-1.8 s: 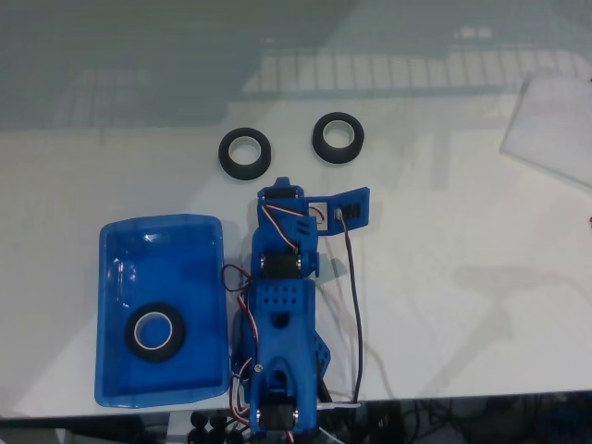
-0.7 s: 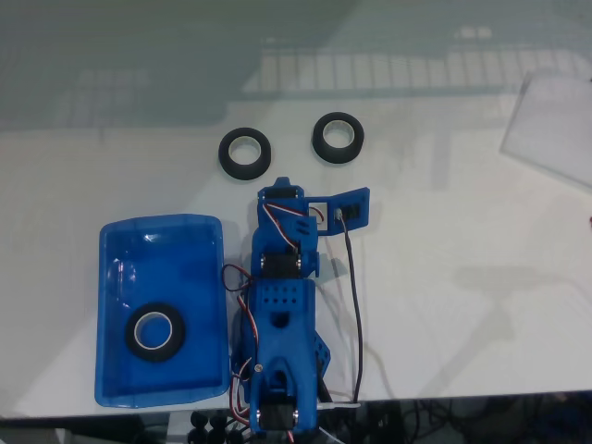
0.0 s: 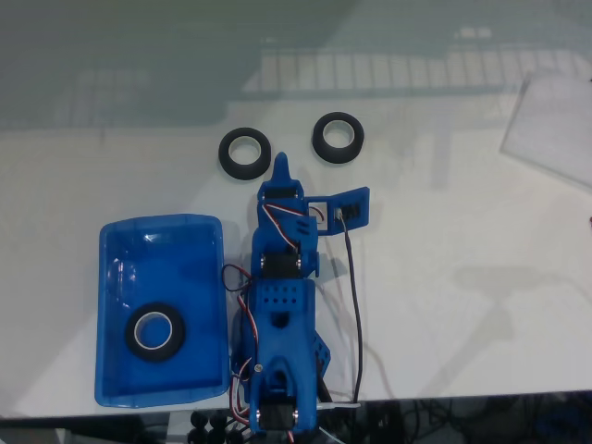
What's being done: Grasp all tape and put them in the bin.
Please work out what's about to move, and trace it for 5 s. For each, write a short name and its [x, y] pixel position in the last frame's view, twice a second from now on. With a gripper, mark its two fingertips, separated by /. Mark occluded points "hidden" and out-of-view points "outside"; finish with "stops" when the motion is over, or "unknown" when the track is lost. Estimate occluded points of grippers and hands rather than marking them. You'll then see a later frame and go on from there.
black tape roll: [245, 154] [245, 154] [245, 154] [246, 154] [247, 148] [229, 134] [185, 193] [141, 251] [154, 270] stops
gripper: [286, 185]/[288, 163] [265, 161]/[258, 126] [263, 180]/[250, 152] [263, 181]/[253, 159] [263, 179]/[261, 174] [231, 147]/[229, 141] [152, 244]/[146, 241] [153, 269]/[147, 267] [149, 254]/[118, 237] [198, 156]/[185, 129] [296, 141]/[304, 114]

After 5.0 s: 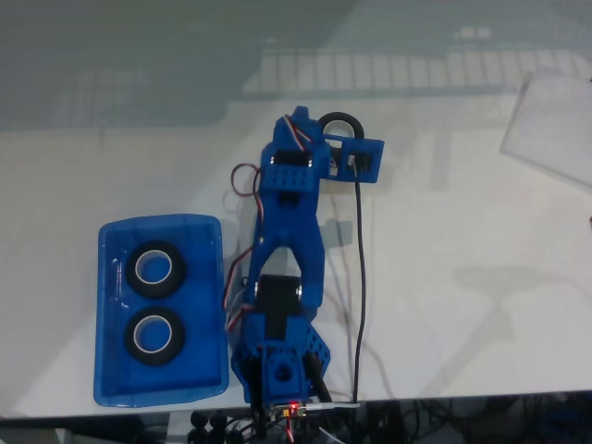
black tape roll: [338, 138] [338, 138] [338, 138] [337, 137] [335, 136] [334, 134] [192, 136] [121, 233] [122, 249] [149, 266] [158, 272]
gripper: [296, 141]/[304, 114] [311, 150]/[323, 126] [322, 154]/[337, 133] [320, 158]/[335, 139] [320, 157]/[323, 153] [322, 148]/[325, 143] [208, 151]/[206, 145] [146, 237]/[141, 234] [147, 255]/[141, 253] [143, 252]/[134, 247] [147, 239]/[133, 230]

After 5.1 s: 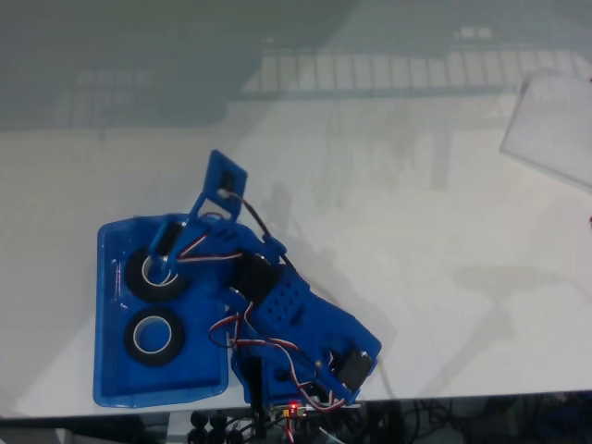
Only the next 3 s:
gripper: [149, 232]/[135, 222] [237, 148]/[230, 134] [274, 164]/[271, 152] [279, 181]/[279, 181] [286, 181]/[286, 181] stops

